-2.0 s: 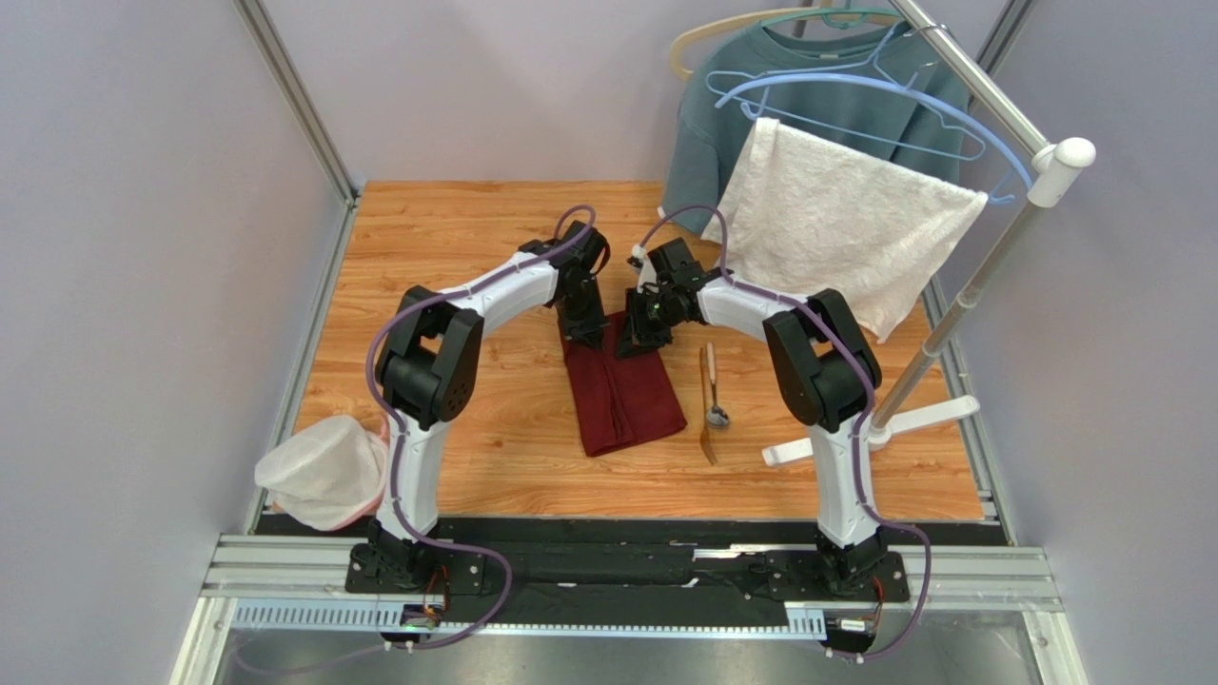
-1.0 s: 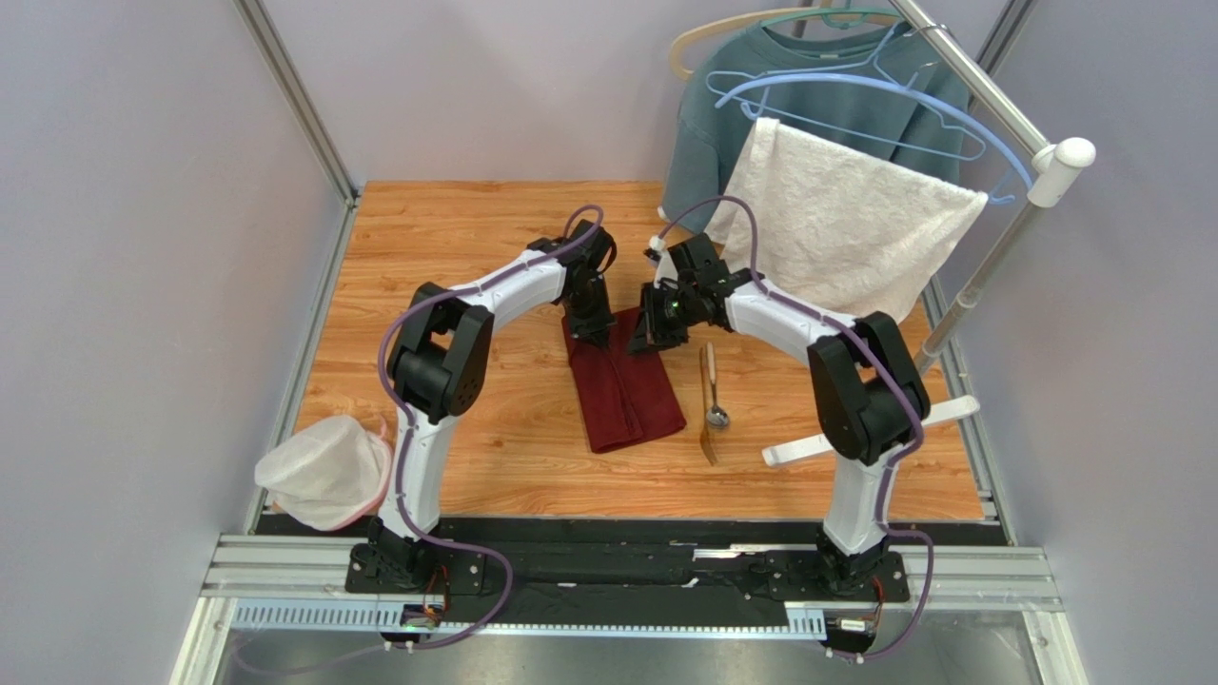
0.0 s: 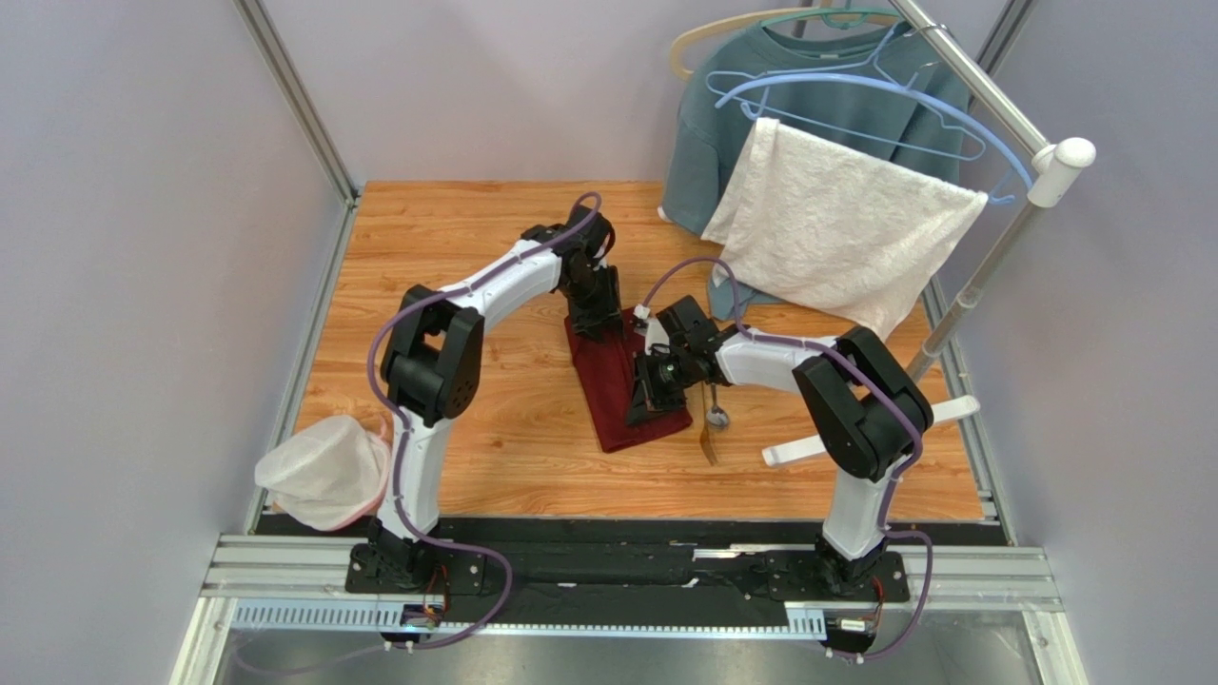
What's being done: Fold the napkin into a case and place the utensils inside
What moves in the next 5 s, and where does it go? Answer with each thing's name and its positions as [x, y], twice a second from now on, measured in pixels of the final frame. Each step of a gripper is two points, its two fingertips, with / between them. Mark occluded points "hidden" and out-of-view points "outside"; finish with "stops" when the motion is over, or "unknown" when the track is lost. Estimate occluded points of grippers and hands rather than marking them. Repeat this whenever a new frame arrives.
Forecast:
robot's left gripper: [606, 340]/[624, 335] [572, 317]/[572, 317] [579, 326]/[579, 326] [585, 324]/[585, 324] [587, 323]/[587, 323] [584, 322]/[594, 321] [583, 316]/[595, 316] [591, 322]/[599, 322] [602, 322]/[605, 322] [628, 310]/[628, 310] [626, 320]/[626, 320]
robot's right gripper: [627, 421]/[627, 421] [628, 420]/[628, 420] [605, 358]/[605, 358] [608, 338]/[608, 338] [593, 326]/[593, 326] [619, 325]/[620, 325] [622, 315]/[623, 315] [613, 323]/[614, 323] [611, 323]/[612, 323] [629, 321]/[629, 322] [629, 322]/[629, 322]

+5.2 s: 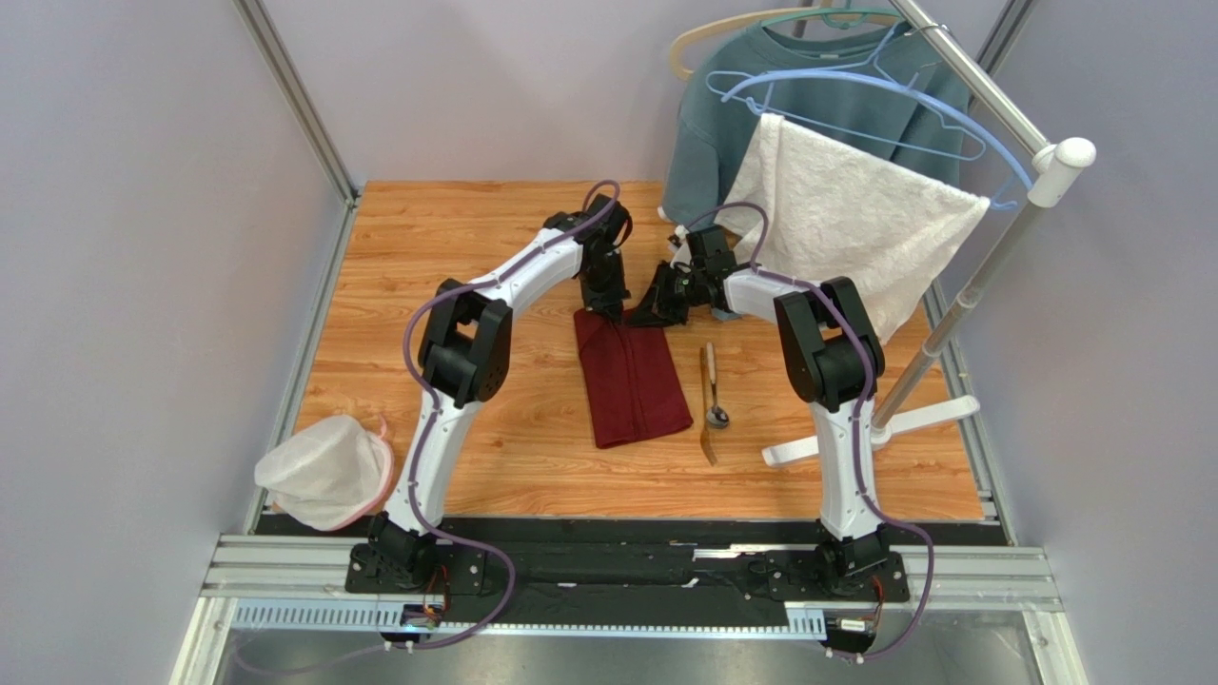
dark red napkin: [632, 377] [632, 377] [632, 379] [634, 378] [636, 376] [636, 373] [636, 373] [636, 373] [626, 374] [601, 379] [601, 379]
robot's left gripper: [620, 320]/[620, 320] [617, 315]/[618, 314] [599, 330]/[606, 329] [608, 365]/[608, 365] [610, 363]/[610, 363] [603, 355]/[603, 355] [591, 380]/[591, 380] [627, 343]/[631, 343] [629, 345]/[635, 343] [587, 362]/[613, 364] [626, 418]/[654, 428]
robot's right gripper: [629, 322]/[629, 322] [629, 323]/[629, 323] [635, 319]/[641, 321] [608, 389]/[617, 391] [602, 437]/[608, 437] [646, 404]/[653, 405] [673, 380]/[695, 382] [670, 384]/[697, 387] [660, 391]/[679, 394] [630, 404]/[651, 411] [702, 367]/[733, 386]

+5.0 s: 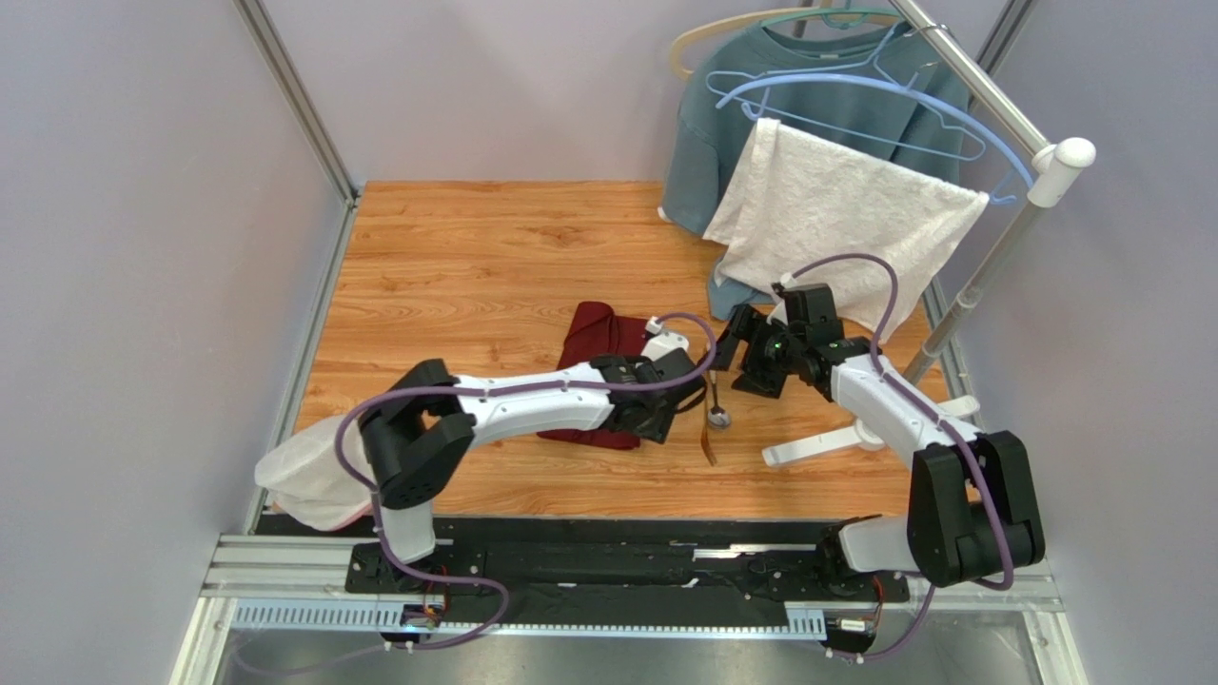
dark red napkin: [601, 379] [601, 379] [606, 383] [607, 387] [609, 390] [614, 394] [622, 391] [635, 392] [654, 396] [660, 397] [635, 392]
robot's left gripper: [624, 415]/[653, 426] [628, 432]/[641, 438] [639, 440]/[639, 440] [637, 441]/[637, 441] [640, 438]/[640, 438] [648, 448]/[648, 448] [662, 443]/[662, 443] [649, 439]/[649, 439] [689, 441]/[689, 441] [674, 443]/[674, 443] [653, 441]/[653, 441]
robot's right gripper: [699, 365]/[730, 384] [706, 380]/[735, 397] [672, 367]/[700, 386] [640, 365]/[665, 385] [636, 360]/[656, 379] [644, 360]/[650, 365] [666, 356]/[667, 356] [675, 346]/[675, 346] [699, 351]/[700, 351] [703, 350]/[704, 350] [668, 342]/[668, 342]

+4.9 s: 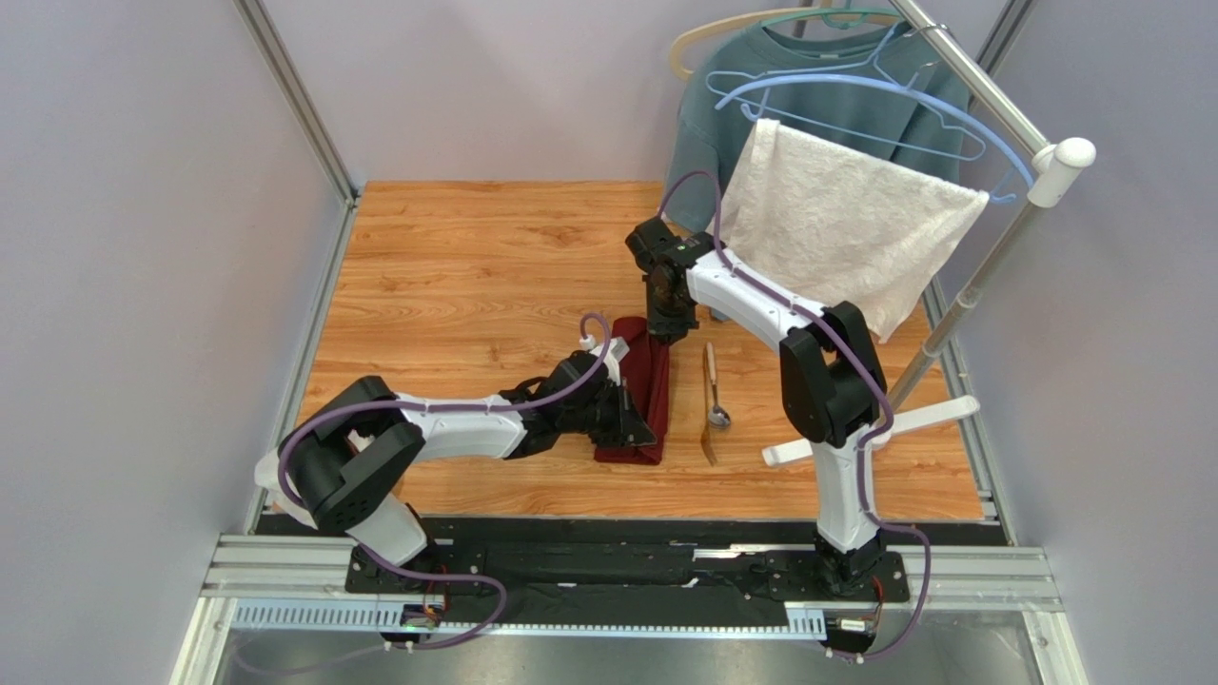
robot's left gripper: [654, 440]/[654, 440] [648, 443]/[652, 443] [617, 377]/[617, 377] [618, 372]/[618, 372] [625, 366]/[625, 366] [622, 371]/[622, 371] [602, 380]/[602, 380] [611, 391]/[611, 391] [602, 401]/[602, 401] [591, 354]/[591, 354] [582, 369]/[582, 369]
robot's right gripper: [669, 341]/[669, 341] [655, 343]/[656, 343] [652, 339]/[653, 339] [651, 340]/[652, 340] [622, 346]/[623, 346] [616, 353]/[617, 353] [612, 346]/[613, 346] [607, 355]/[608, 355] [607, 357]/[607, 357] [605, 353]/[605, 354] [588, 351]/[590, 353]

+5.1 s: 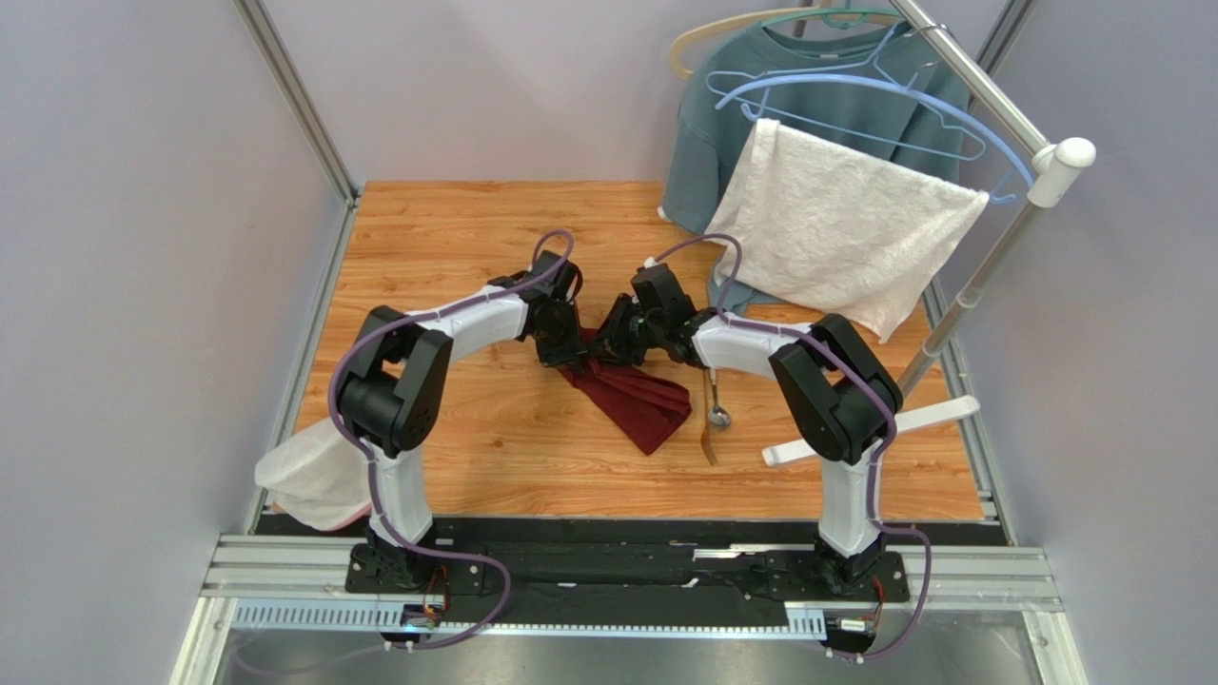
robot's left gripper: [582, 368]/[582, 368] [578, 371]/[578, 371] [554, 349]/[574, 341] [565, 338]/[595, 323] [561, 355]/[592, 341] [577, 350]/[585, 346] [575, 354]/[575, 354] [571, 355]/[571, 355] [558, 347]/[568, 345] [579, 411]/[579, 411] [604, 425]/[604, 425]
robot's right gripper: [583, 352]/[589, 355] [576, 360]/[590, 369] [581, 350]/[589, 358] [575, 359]/[579, 363] [573, 367]/[580, 371] [572, 367]/[581, 372] [584, 361]/[594, 367] [643, 364]/[652, 371] [638, 405]/[648, 411] [626, 422]/[648, 418] [630, 439]/[656, 423]

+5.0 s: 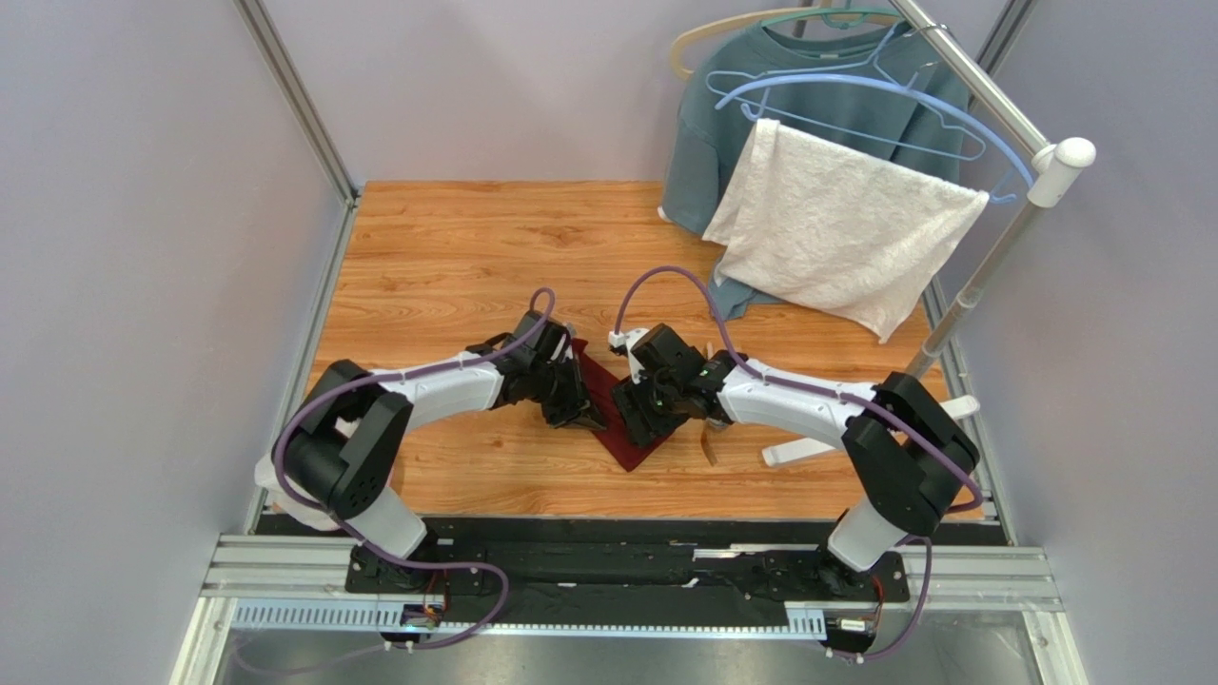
robot's left gripper: [604, 425]/[604, 425] [606, 431]/[606, 431] [612, 432]/[612, 432] [614, 432]/[614, 432] [597, 419]/[597, 419] [623, 364]/[623, 364] [589, 367]/[589, 367] [553, 386]/[553, 386] [581, 303]/[591, 302] [611, 327]/[622, 331] [602, 338]/[614, 344]
robot's right gripper: [630, 439]/[656, 423] [645, 429]/[658, 419] [638, 420]/[638, 420] [623, 443]/[623, 443] [611, 449]/[625, 444] [603, 444]/[616, 443] [604, 443]/[616, 443] [602, 432]/[619, 434] stops

